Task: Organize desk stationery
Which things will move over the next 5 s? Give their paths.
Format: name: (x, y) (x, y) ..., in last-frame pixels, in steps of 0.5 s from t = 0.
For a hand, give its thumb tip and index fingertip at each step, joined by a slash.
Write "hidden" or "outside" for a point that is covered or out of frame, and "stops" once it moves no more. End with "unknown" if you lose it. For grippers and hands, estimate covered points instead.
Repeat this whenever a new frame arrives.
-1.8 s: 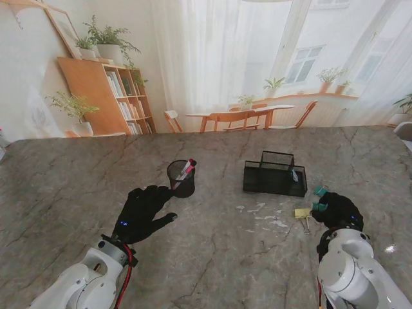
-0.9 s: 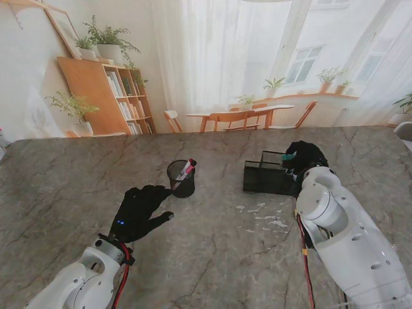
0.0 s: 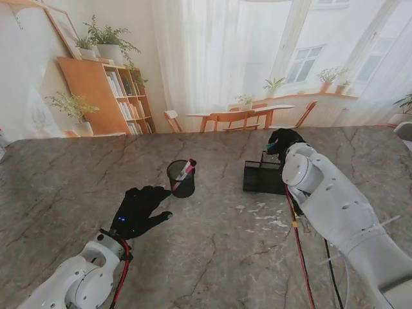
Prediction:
teal binder clip: (272, 147) (270, 145) (270, 147) (270, 148) (271, 151) (273, 158) (271, 163) stops
right robot hand: (268, 152)/(269, 142) (267, 150)/(268, 140) (268, 152)/(268, 142) (267, 152)/(267, 143) (267, 152)/(267, 144) (264, 151)/(268, 143) (264, 147)/(272, 140) (262, 136)/(271, 128) (288, 180)/(291, 152) (296, 207)/(313, 182) (292, 216)/(306, 195)

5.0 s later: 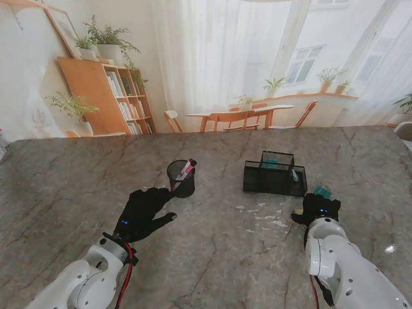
right robot hand: (292, 216)/(306, 195) (287, 214)/(301, 195) (286, 212)/(299, 198) (290, 214)/(304, 196) (298, 220)/(308, 200) (307, 226)/(313, 203) (308, 225)/(313, 202) (307, 225)/(311, 203) (301, 226)/(302, 209) (298, 226)/(299, 207) (299, 226)/(302, 203)

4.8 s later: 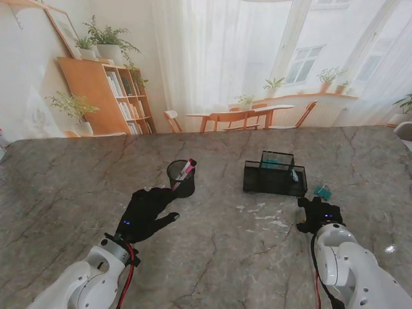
right robot hand: (297, 226)/(300, 202) (302, 226)/(307, 204) (302, 229)/(311, 207) (306, 233)/(311, 212) (310, 233)/(312, 213) (310, 233)/(312, 213) (305, 230)/(312, 212) (302, 228)/(311, 211) (303, 229)/(311, 211) (305, 233)/(313, 213) (305, 230)/(314, 208)

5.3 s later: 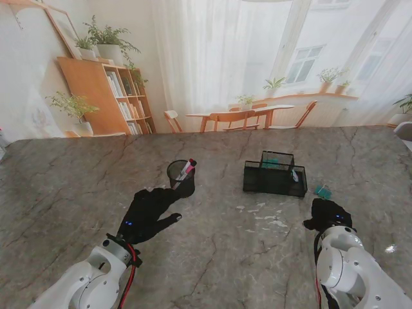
right robot hand: (305, 223)/(315, 202) (295, 191)/(308, 171) (278, 167)/(290, 148) (266, 162)/(278, 146) (264, 166)/(273, 152) (265, 167)/(273, 155) (269, 161)/(278, 148) (269, 155)/(281, 142) (271, 156)/(282, 142) stops

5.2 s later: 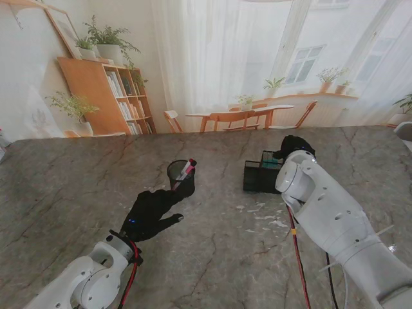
left robot hand: (183, 217)/(182, 196) (182, 217)/(182, 196) (182, 217)/(182, 196) (182, 217)/(182, 196) (182, 217)/(182, 196) (184, 218)/(184, 197) (188, 221)/(189, 200) (191, 222)/(192, 203) stops
right robot hand: (273, 154)/(284, 142) (270, 154)/(282, 143) (270, 154)/(282, 142) (268, 148)/(279, 138) (267, 150)/(276, 135) (288, 173)/(294, 148) (308, 185)/(313, 161) (314, 192)/(318, 172) (313, 197)/(314, 181) (319, 201)/(318, 186) (323, 205)/(323, 191)

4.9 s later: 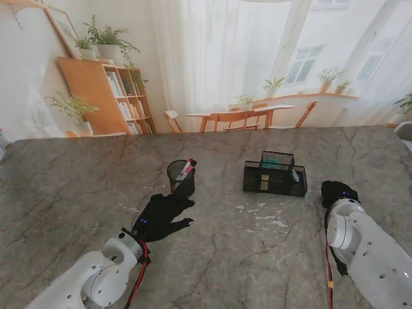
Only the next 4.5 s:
teal binder clip: hidden hidden hidden (321, 211) (314, 202) (300, 180) (285, 160) (279, 153) stops
right robot hand: (323, 203)/(323, 189) (322, 213)/(324, 199) (321, 219)/(325, 207) (318, 219)/(323, 206) (310, 211)/(318, 196) (296, 189)/(305, 172) (283, 168)/(288, 152) (279, 161)/(281, 144) (278, 159)/(279, 143) (276, 160)/(275, 144)

